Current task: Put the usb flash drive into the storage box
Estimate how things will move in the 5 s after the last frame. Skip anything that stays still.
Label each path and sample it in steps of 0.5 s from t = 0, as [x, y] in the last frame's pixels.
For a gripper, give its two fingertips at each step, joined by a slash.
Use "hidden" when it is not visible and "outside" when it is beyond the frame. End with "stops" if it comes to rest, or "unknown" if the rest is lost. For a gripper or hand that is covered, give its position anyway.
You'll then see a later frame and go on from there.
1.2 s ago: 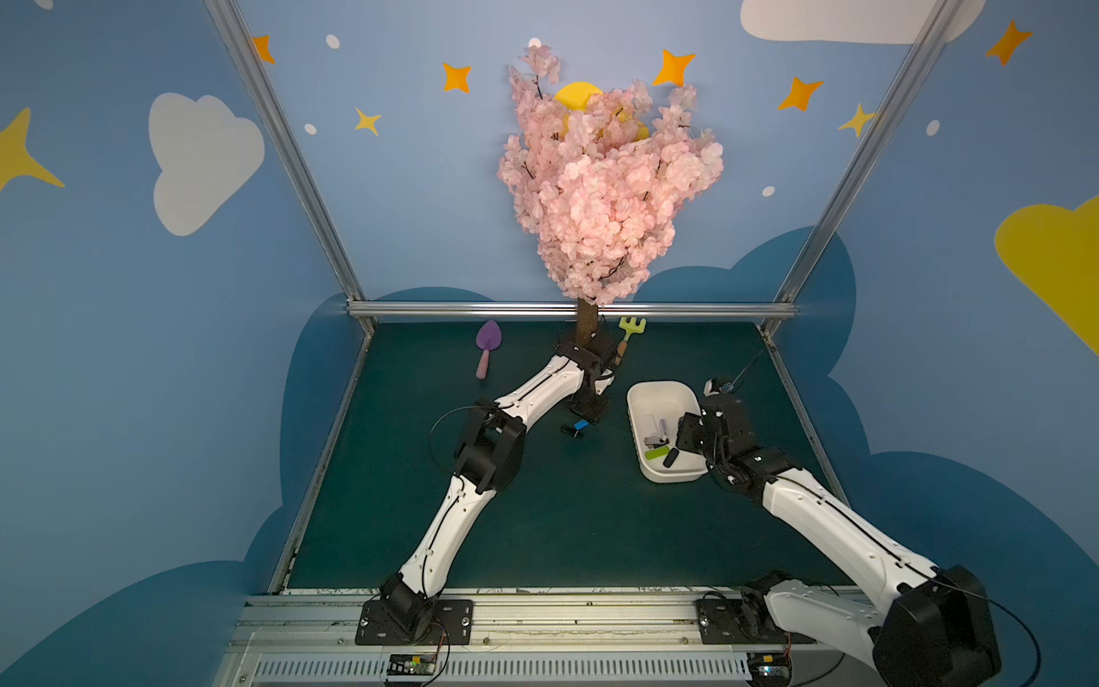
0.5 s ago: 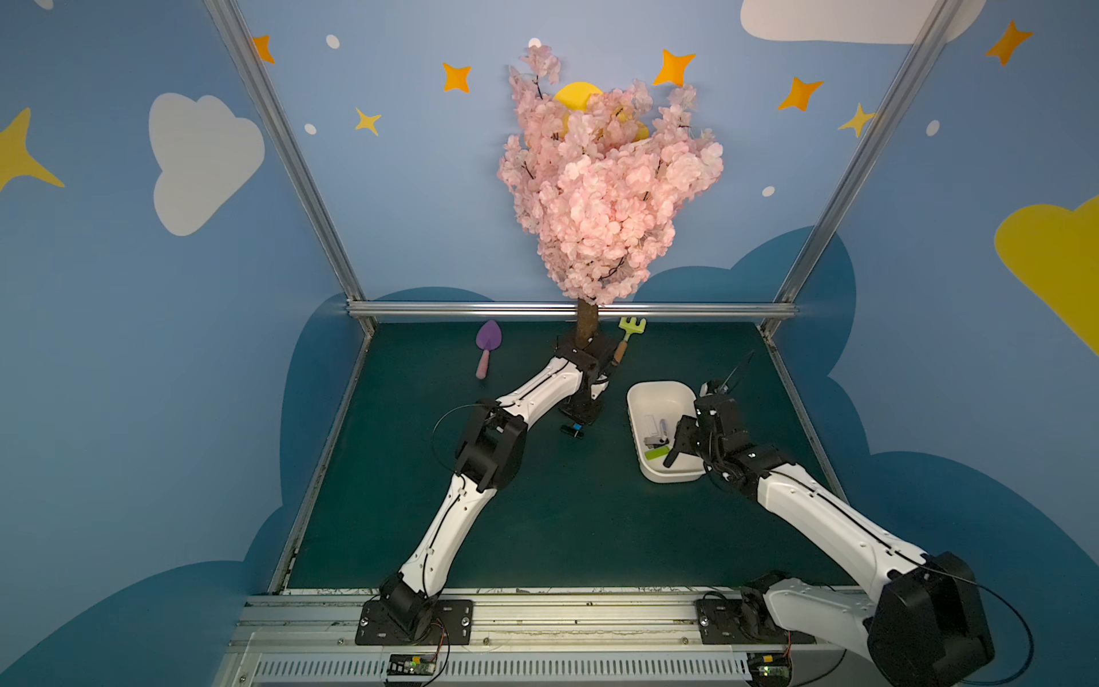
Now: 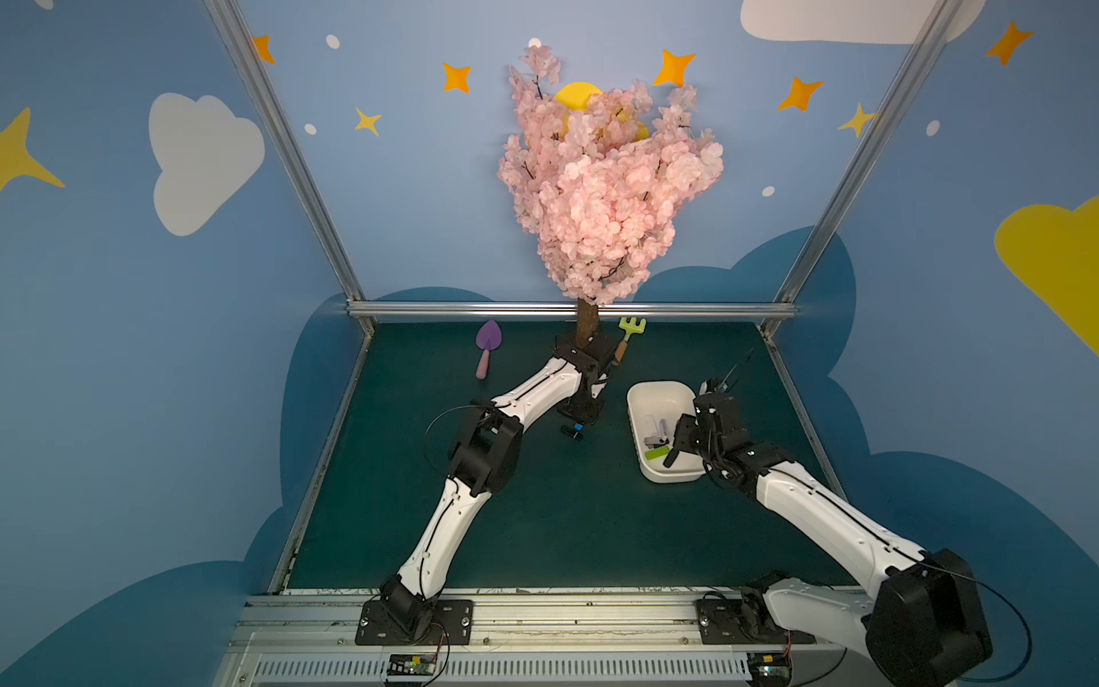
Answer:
blue usb flash drive: [580, 426] [646, 405] [657, 432] [655, 446] stops
black usb flash drive: [572, 433] [572, 433] [572, 433] [572, 433] [572, 433] [572, 433] [572, 433] [572, 433] [572, 436] [608, 417] [651, 422]
left gripper: [575, 423]/[586, 429] [642, 404]/[651, 409] [652, 419]/[664, 423] [622, 408]/[623, 423] [577, 418]/[569, 441] [533, 449]/[525, 475] [489, 479]/[481, 508] stops
right gripper: [675, 448]/[680, 426] [689, 441]/[695, 421] [690, 441]/[697, 421] [672, 442]/[673, 422] [637, 440]/[639, 426] [600, 435]/[609, 432] [563, 429]/[579, 438] [565, 429]/[579, 438] [566, 433]/[577, 441] [604, 414]/[611, 422] [647, 417]/[654, 427]

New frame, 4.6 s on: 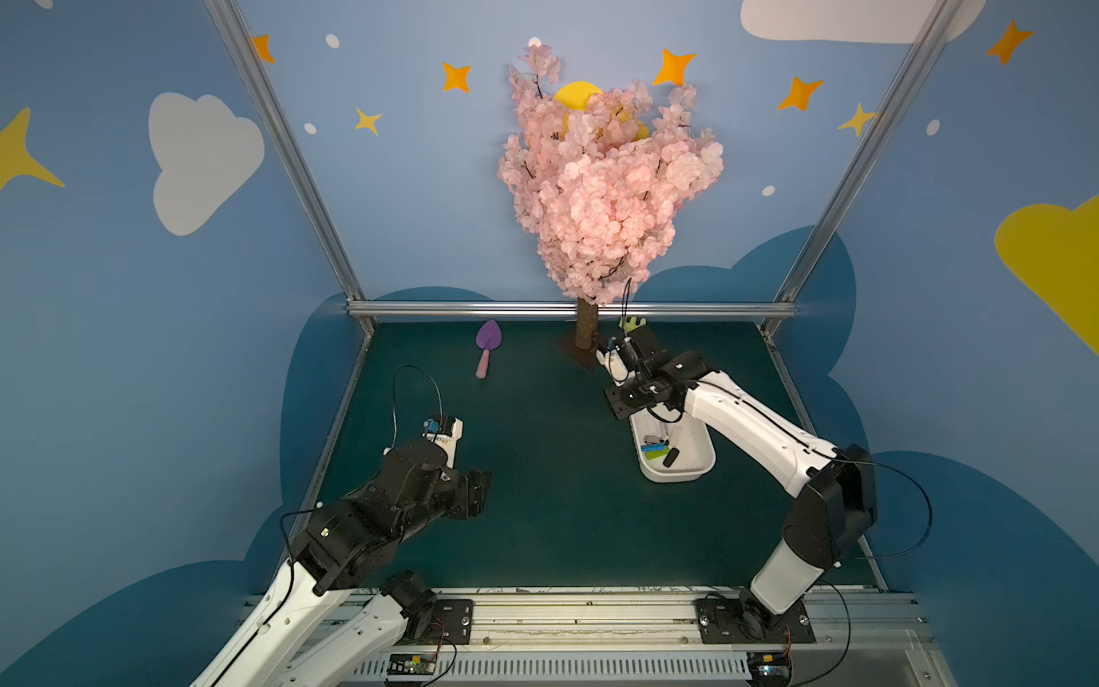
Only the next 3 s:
black usb flash drive: [616, 412] [659, 424] [652, 425] [644, 426] stops
left gripper: [489, 476]/[481, 507] [491, 477]/[483, 507] [487, 470]/[484, 499] [483, 463]/[485, 491] [478, 453]/[482, 478] [473, 440]/[476, 462] [468, 427]/[470, 446]
right gripper: [613, 409]/[620, 417] [656, 419]/[663, 429] [678, 441]/[684, 437] [700, 462]/[706, 444] [707, 464]/[712, 441] [704, 453]/[708, 433] [701, 442]/[703, 424]

